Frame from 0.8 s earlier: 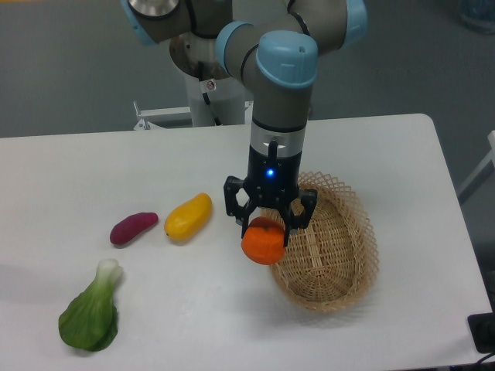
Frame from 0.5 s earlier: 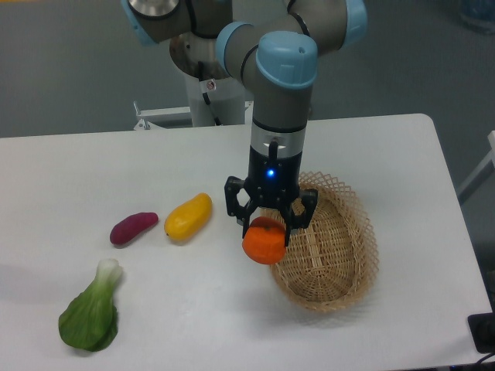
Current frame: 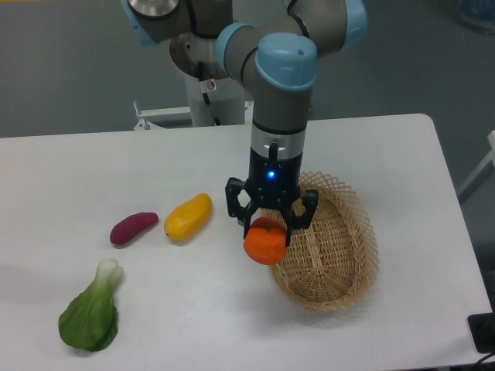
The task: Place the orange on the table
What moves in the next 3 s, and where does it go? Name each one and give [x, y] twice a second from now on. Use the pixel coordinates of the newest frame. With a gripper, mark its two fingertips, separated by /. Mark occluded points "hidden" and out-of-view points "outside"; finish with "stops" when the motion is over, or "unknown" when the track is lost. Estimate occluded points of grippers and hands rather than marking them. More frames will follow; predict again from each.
orange: [265, 241] [248, 262] [224, 281] [216, 283] [210, 285] [213, 289] [213, 289]
gripper: [283, 243]/[249, 238] [268, 260]/[236, 256] [242, 282]/[212, 276] [229, 286]/[200, 279] [224, 285]/[197, 280] [237, 285]/[197, 280] [242, 292]/[198, 286]

